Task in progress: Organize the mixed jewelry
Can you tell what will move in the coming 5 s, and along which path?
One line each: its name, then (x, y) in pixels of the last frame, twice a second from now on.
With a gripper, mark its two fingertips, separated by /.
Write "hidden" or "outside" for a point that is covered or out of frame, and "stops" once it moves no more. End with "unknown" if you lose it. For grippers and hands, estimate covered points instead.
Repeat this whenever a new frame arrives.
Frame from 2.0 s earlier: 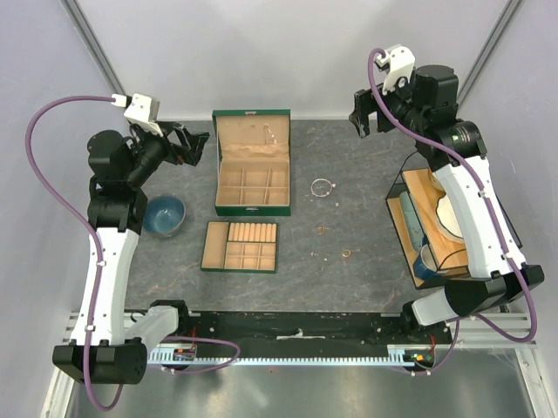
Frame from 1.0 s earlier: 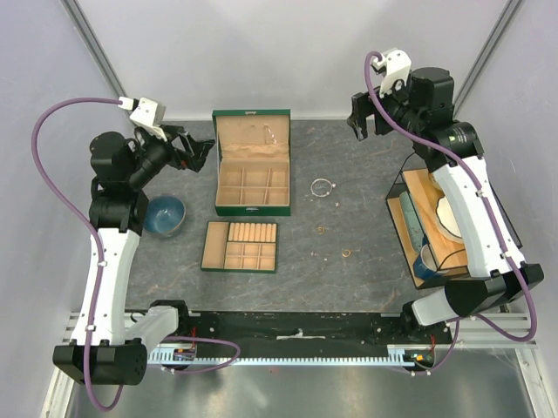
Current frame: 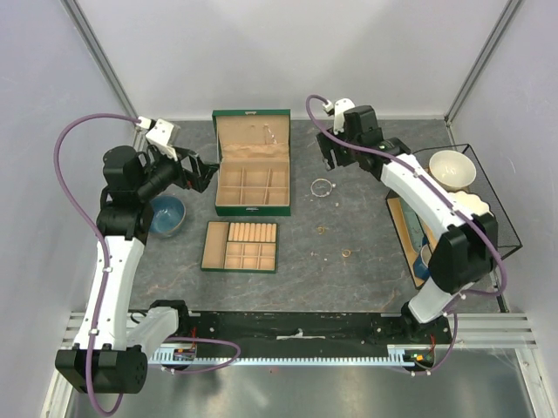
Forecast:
robot's right gripper: (325, 159)/(347, 150) (325, 179)/(342, 173) (328, 187)/(342, 183) (332, 189)/(344, 187) (329, 188)/(340, 186) (326, 181)/(337, 179) (324, 178)/(333, 176) (323, 177)/(330, 174) (322, 182)/(328, 179) (325, 181)/(325, 181) (326, 177)/(326, 177)

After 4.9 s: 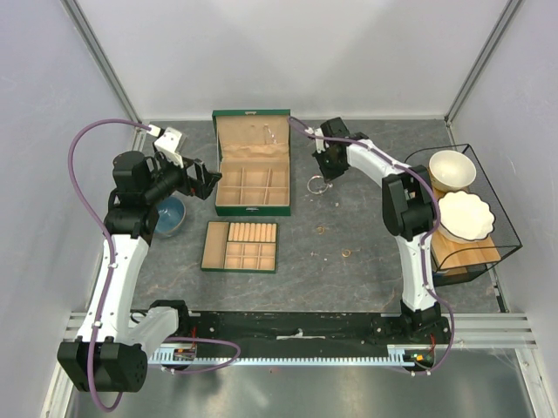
silver bracelet: (317, 185) (301, 161) (272, 164) (261, 179) (255, 188) (252, 190) (252, 193) (253, 193) (253, 193) (253, 195) (251, 199)
robot's right gripper: (326, 181)/(326, 181) (311, 155)/(311, 155) (279, 159)/(279, 159) (269, 174)/(269, 174) (262, 182)/(262, 182) (259, 182)/(259, 182) (259, 187)/(259, 187) (260, 186)/(260, 186) (262, 186)/(262, 186) (260, 187)/(260, 187) (256, 194)/(256, 194)

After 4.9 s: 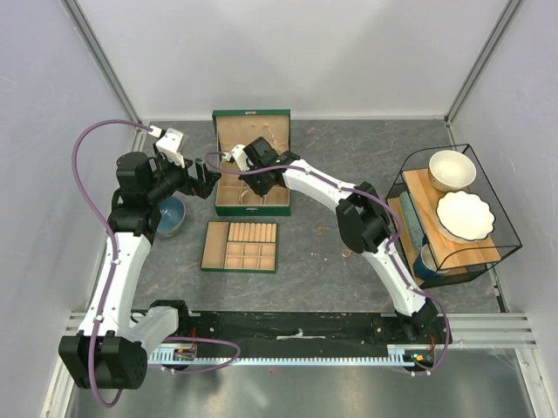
robot's right gripper: (256, 192)/(256, 192) (257, 195)/(257, 195) (256, 195)/(260, 189) (261, 180)/(268, 172) (314, 205)/(324, 195) (325, 223)/(330, 219) (320, 228)/(326, 224) (320, 230)/(325, 227) (320, 230)/(324, 227) (321, 229)/(323, 228) (325, 225)/(325, 225)

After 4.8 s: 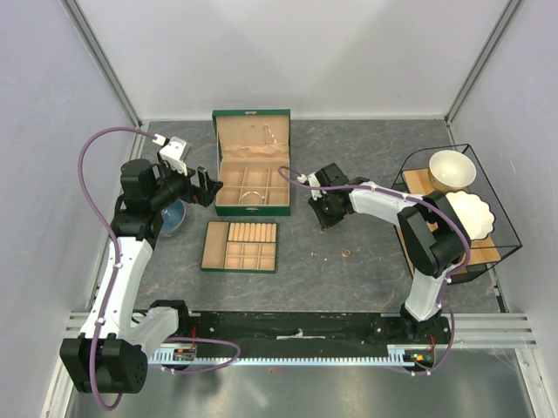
small gold ring: (322, 229) (314, 205) (303, 182) (282, 163) (276, 163) stops
robot's left gripper: (196, 171)/(221, 182) (202, 175)/(225, 187) (232, 188)/(248, 198) (256, 167)/(273, 173) (260, 167)/(271, 169) (264, 166)/(274, 167) (266, 163)/(274, 164) (267, 163)/(273, 164) (269, 163)/(274, 164) stops
robot's right gripper: (323, 227)/(324, 226) (325, 224)/(325, 224) (303, 172)/(303, 172) (284, 161)/(284, 161) (280, 160)/(280, 160) (277, 158)/(277, 158) (277, 161)/(277, 161) stops

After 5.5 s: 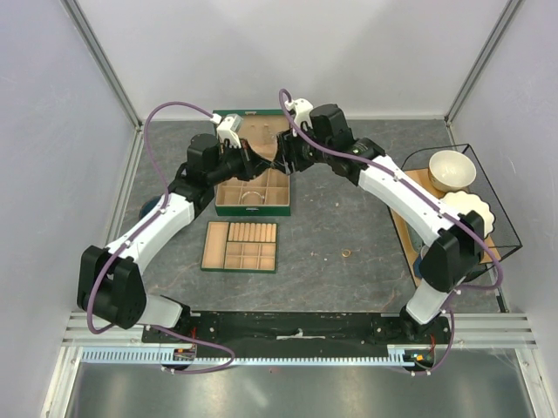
small gold ring: (273, 164) (271, 160) (276, 163) (276, 166) (276, 166) (276, 169) (279, 190) (280, 208) stops
robot's left gripper: (272, 163)/(272, 163) (269, 157)/(269, 157) (274, 161)/(274, 161) (274, 162)/(274, 162) (275, 164)/(275, 164) (270, 166)/(274, 169) (225, 133)/(239, 135) (194, 177)/(214, 181) (194, 225)/(210, 230) (201, 238)/(210, 242) (212, 237)/(212, 237)
robot's right gripper: (273, 165)/(285, 158) (285, 166)/(293, 160) (277, 170)/(280, 165) (277, 168)/(278, 167) (278, 168)/(278, 168) (279, 168)/(279, 168) (281, 203)/(281, 203) (282, 208)/(282, 208) stops

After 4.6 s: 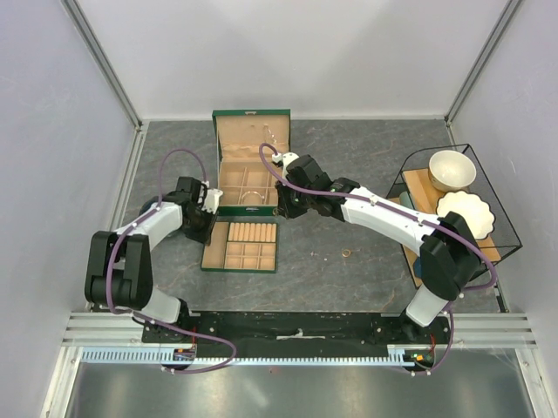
small gold ring: (276, 212) (277, 210) (281, 210) (289, 213) (299, 221) (299, 224) stops
green divided jewelry tray: (240, 246) (246, 246) (256, 241) (266, 237) (268, 238) stops
robot's left gripper: (206, 242)/(209, 243) (214, 235)/(214, 235) (224, 235)/(224, 235) (235, 235)/(235, 235) (234, 235)/(234, 235) (235, 235)/(235, 235) (236, 236)/(236, 236) stops
robot's right gripper: (279, 212)/(279, 212) (280, 211)/(280, 211) (285, 208)/(285, 208) (290, 209)/(290, 209) (301, 219)/(301, 219) (300, 222)/(300, 222) stops

